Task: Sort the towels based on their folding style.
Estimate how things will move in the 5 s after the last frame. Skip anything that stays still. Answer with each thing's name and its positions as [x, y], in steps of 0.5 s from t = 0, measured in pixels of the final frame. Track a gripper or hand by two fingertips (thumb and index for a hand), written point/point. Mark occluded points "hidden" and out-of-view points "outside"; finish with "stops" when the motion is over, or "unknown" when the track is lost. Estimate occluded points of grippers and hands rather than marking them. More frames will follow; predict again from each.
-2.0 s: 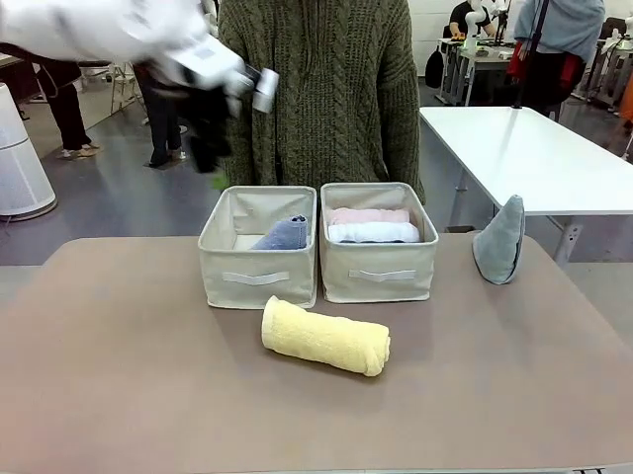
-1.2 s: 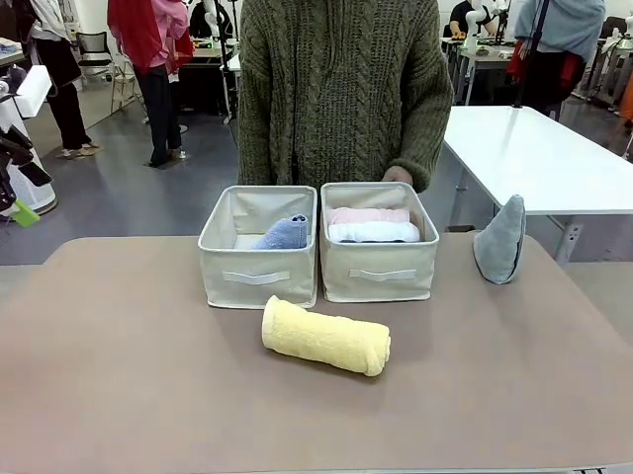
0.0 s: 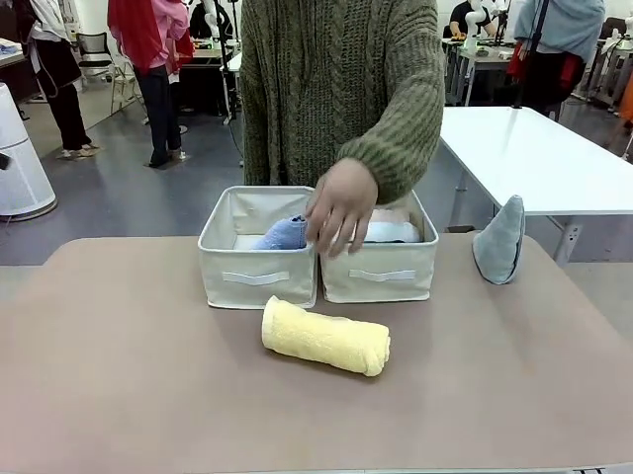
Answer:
yellow rolled towel: [325, 337] [325, 337] [325, 337] [325, 330] [323, 309] [361, 230] [382, 185] [380, 194] [381, 209] [380, 221] [382, 229]
hand on the left: outside outside outside outside outside outside outside [310, 175]/[306, 188] [346, 162]/[349, 173] [364, 192]/[357, 208] [363, 210]/[356, 228]
hand on the right: [306, 214]/[310, 240] [308, 300]/[303, 332] [311, 314]/[308, 349] [313, 314]/[312, 350] [315, 292]/[312, 327] [356, 211]/[352, 240] [382, 165]/[377, 191] [384, 175]/[378, 201] [384, 191]/[378, 218] [381, 204]/[375, 231] [380, 214]/[380, 242]
robot's left gripper: outside/[12, 168] outside outside stops
robot's right gripper: outside outside outside outside outside/[620, 158] outside/[623, 142] outside [572, 165]/[547, 165] [574, 160]/[548, 160] [577, 164]/[542, 161] [572, 190]/[523, 186]

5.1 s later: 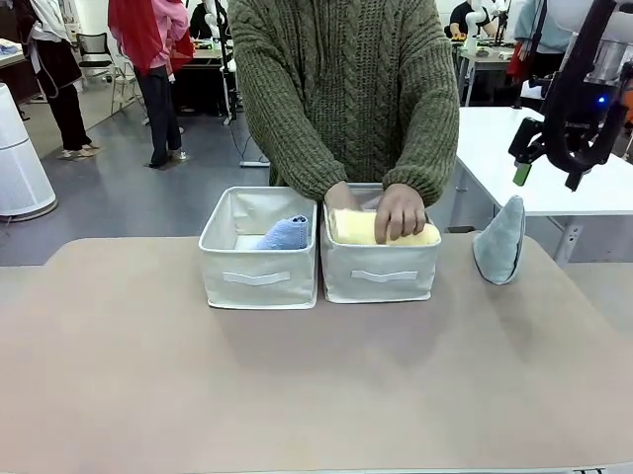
yellow rolled towel: [383, 231] [382, 244] [381, 257] stops
grey-green triangular folded towel: [500, 244] [500, 244] [500, 244] [500, 244] [500, 244] [499, 244] [497, 244] [547, 217] [577, 200] [571, 181] [487, 150]
hand on the left: [362, 212]/[355, 231] [364, 221]/[361, 239] [365, 229]/[365, 250] [366, 230]/[366, 253] [366, 230]/[365, 254] [345, 197]/[347, 214] [318, 155]/[323, 165] outside outside outside outside
hand on the right: [380, 216]/[381, 244] [372, 229]/[374, 252] [368, 241]/[371, 261] [375, 241]/[378, 260] [377, 247]/[389, 260] [384, 213]/[394, 225] [393, 168]/[399, 181] outside outside outside outside
robot's right gripper: [569, 189]/[521, 185] [571, 185]/[522, 181] [535, 201]/[489, 192] [533, 211]/[489, 201] [522, 223]/[494, 217] [519, 225]/[497, 220] [513, 225]/[504, 223] [551, 207]/[540, 206] [624, 150]/[609, 151] [614, 155]/[600, 155] [510, 81]/[500, 85]

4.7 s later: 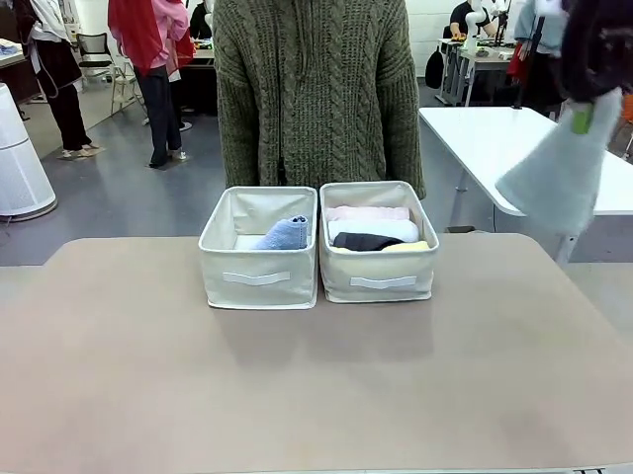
grey-green triangular folded towel: [563, 171] [437, 135] [373, 137] [367, 142] [333, 150] [290, 158] [280, 179] [280, 192] [279, 200] [277, 212] [277, 222]
robot's right gripper: [591, 127]/[578, 129] [458, 81]/[450, 84] [394, 100]/[388, 104] [395, 101]/[389, 105] [350, 93]/[348, 99] [311, 117]/[311, 122] [308, 146]/[308, 150] [304, 157]/[303, 162] [306, 168]/[305, 172] [299, 178]/[299, 182] [299, 191]/[298, 195]

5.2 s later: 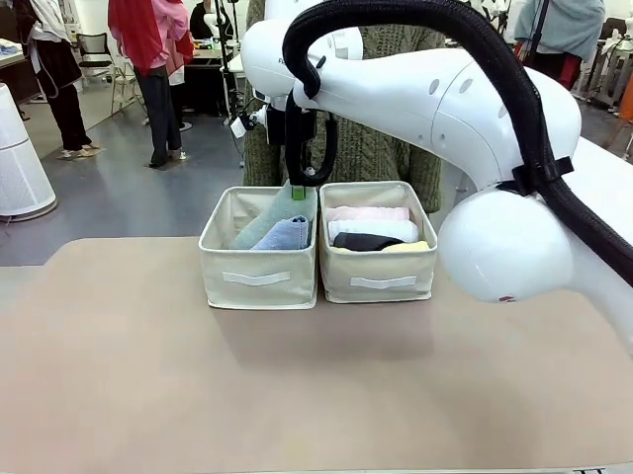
robot's right gripper: [300, 188]/[298, 200] [302, 180]/[299, 196] [305, 173]/[300, 193] [404, 137]/[385, 158] [491, 140]/[468, 167] [520, 139]/[491, 167] [510, 149]/[485, 177] [514, 151]/[488, 178] [514, 151]/[488, 178] [509, 145]/[489, 170] [583, 130]/[589, 157]

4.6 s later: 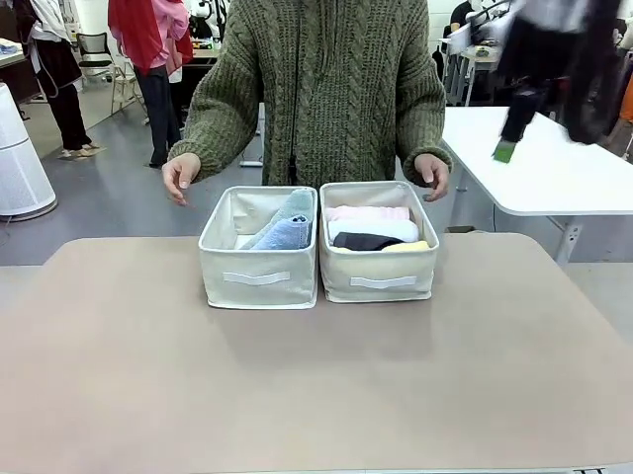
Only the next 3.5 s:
robot's right gripper: [518, 136]/[504, 159] [586, 129]/[597, 157] [582, 125]/[601, 149] [585, 115]/[630, 133] [585, 115]/[630, 133] [585, 115]/[630, 133] [592, 111]/outside [588, 111]/outside

